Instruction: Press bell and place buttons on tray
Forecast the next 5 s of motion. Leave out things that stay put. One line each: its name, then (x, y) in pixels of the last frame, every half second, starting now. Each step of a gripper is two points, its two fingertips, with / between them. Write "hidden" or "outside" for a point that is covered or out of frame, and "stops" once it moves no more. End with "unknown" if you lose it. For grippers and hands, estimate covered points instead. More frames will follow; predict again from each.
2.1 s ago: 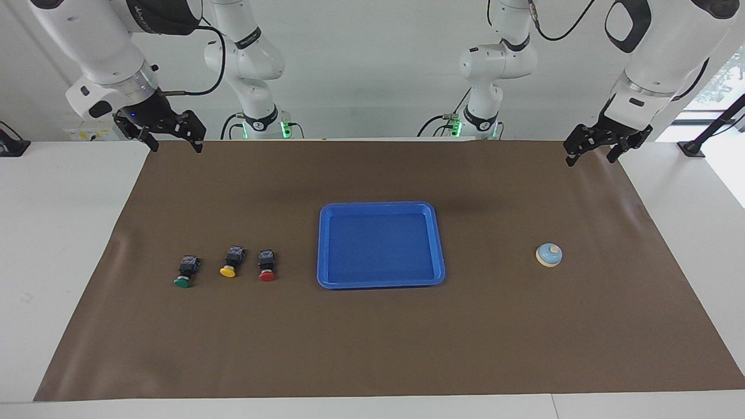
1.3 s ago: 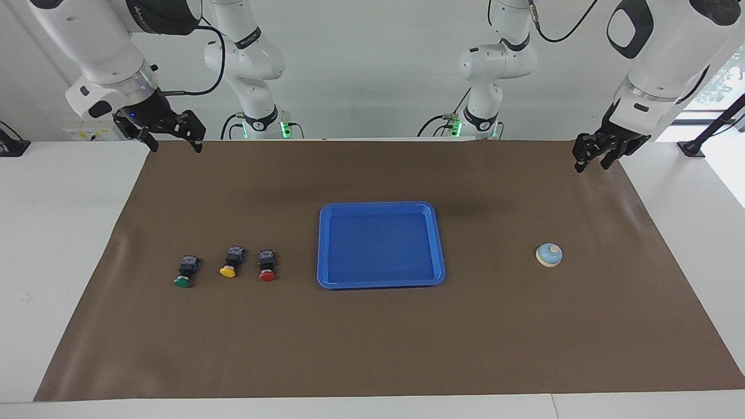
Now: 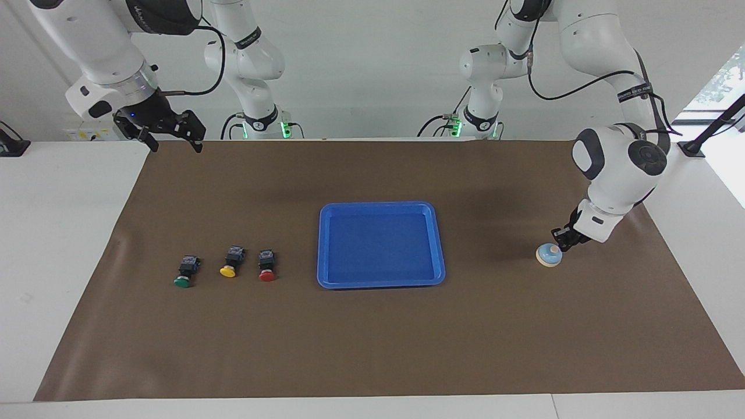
green push button: (186, 271) (186, 271) (186, 271) (186, 271) (186, 271) (186, 271) (186, 271) (185, 271) (182, 271) (193, 267) (274, 251)
robot's left gripper: (566, 248)/(567, 248) (557, 250)/(557, 250) (557, 240)/(557, 240) (560, 187)/(583, 184) (556, 163)/(592, 159) stops
robot's right gripper: (156, 147)/(197, 149) (156, 147)/(197, 149) (146, 147)/(186, 149) (115, 162)/(156, 164) (121, 215)/(159, 218) (139, 243)/(174, 245) (157, 262)/(190, 264) (165, 267)/(196, 268) (177, 270)/(191, 270) (183, 267)/(197, 267) (273, 248)/(287, 250)

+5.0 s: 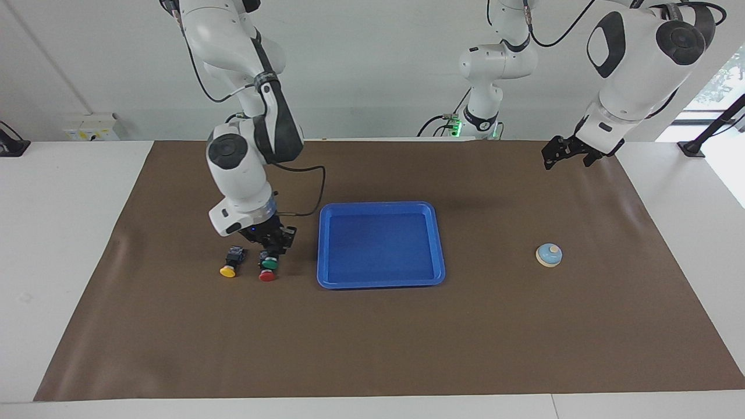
green push button: (270, 253) (335, 232) (343, 237) (344, 243) stops
yellow push button: (232, 262) (232, 262) (232, 262) (232, 262) (232, 262) (232, 262) (232, 262) (234, 261) (244, 259) (308, 243) (370, 230)
robot's right gripper: (268, 249)/(282, 251) (336, 228)/(350, 229) (336, 234)/(351, 235) (308, 229)/(341, 232) (220, 244)/(255, 246) (209, 248)/(242, 252) (215, 256)/(247, 260) (222, 258)/(250, 261) (231, 260)/(244, 262) (313, 237)/(327, 239) (366, 231)/(379, 233)

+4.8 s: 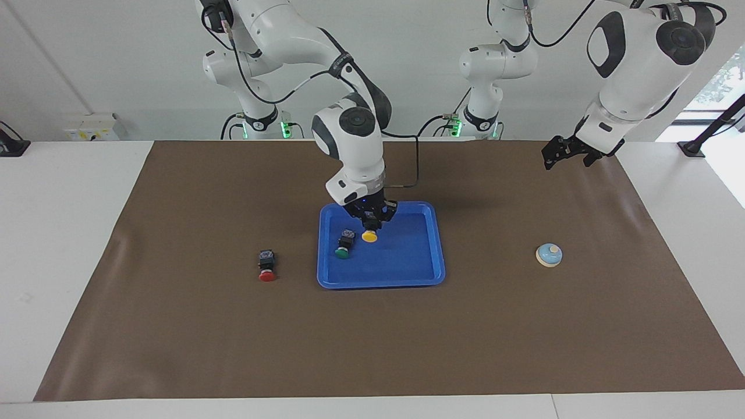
yellow push button: (370, 227) (370, 235) (374, 242) stops
red push button: (267, 265) (267, 265) (267, 265) (267, 265) (267, 265) (267, 265) (268, 265) (312, 249) (373, 231) (395, 231) (396, 234)
robot's right gripper: (364, 225)/(378, 226) (367, 232)/(380, 234) (350, 230)/(380, 235) (273, 239)/(307, 243) (239, 257)/(272, 253) (248, 260)/(280, 255) (260, 263)/(277, 261) (298, 249)/(312, 250) (375, 223)/(388, 225) (393, 223)/(407, 224) (380, 224)/(411, 227)

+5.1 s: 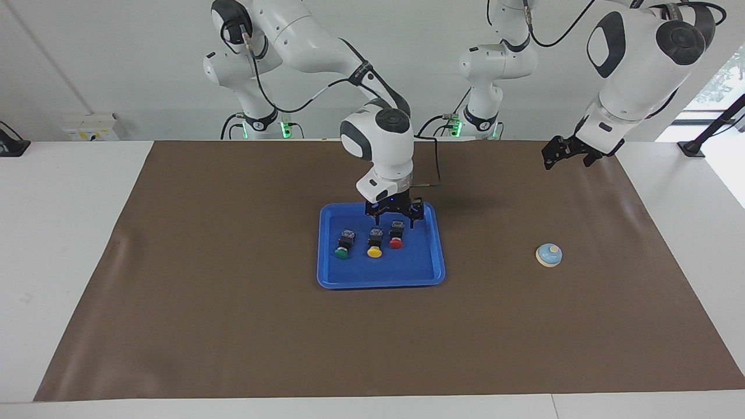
robot's left gripper: (551, 165)/(587, 161) (551, 165)/(587, 161) (551, 165)/(587, 161) (551, 165)/(587, 161) (551, 165)/(587, 161) (551, 165)/(587, 161) (565, 187)/(581, 185) (569, 226)/(569, 226) (563, 239)/(563, 239) (556, 247)/(557, 247) (560, 238)/(560, 238)
robot's right gripper: (376, 224)/(407, 228) (299, 229)/(336, 232) (200, 188)/(243, 192) (184, 172)/(224, 173) (176, 174)/(218, 176) (189, 168)/(229, 170) (191, 159)/(231, 161) stops

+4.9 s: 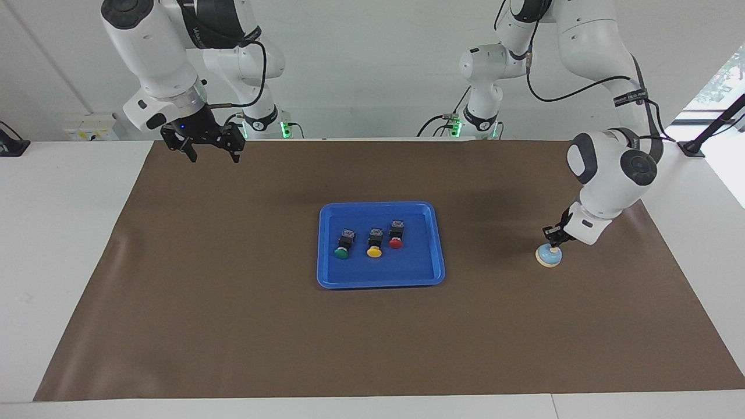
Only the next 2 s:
robot's left gripper: (557, 243)/(557, 243) (562, 216)/(568, 215) (552, 165)/(587, 160) stops

